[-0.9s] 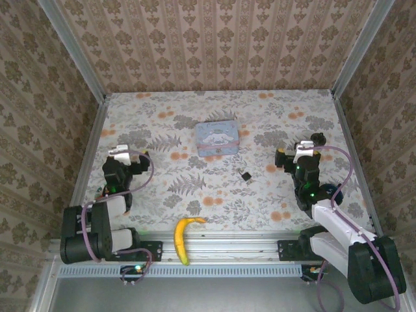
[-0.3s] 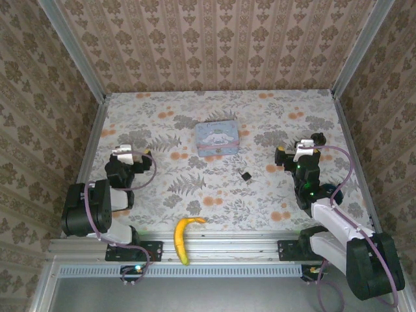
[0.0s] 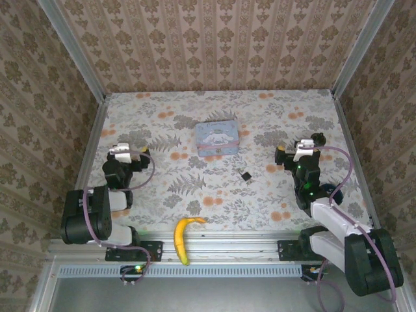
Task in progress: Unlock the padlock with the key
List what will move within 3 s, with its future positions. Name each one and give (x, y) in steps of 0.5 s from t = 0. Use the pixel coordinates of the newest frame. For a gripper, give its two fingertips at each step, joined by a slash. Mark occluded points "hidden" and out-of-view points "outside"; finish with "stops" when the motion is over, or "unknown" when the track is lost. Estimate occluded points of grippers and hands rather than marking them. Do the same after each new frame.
robot's left gripper: (122, 148)/(144, 147) (128, 144)/(150, 145) (131, 145)/(152, 147) stops
robot's right gripper: (283, 146)/(307, 147) (281, 146)/(305, 146) (280, 149)/(303, 150) (274, 143)/(295, 141) (277, 144)/(299, 143) stops

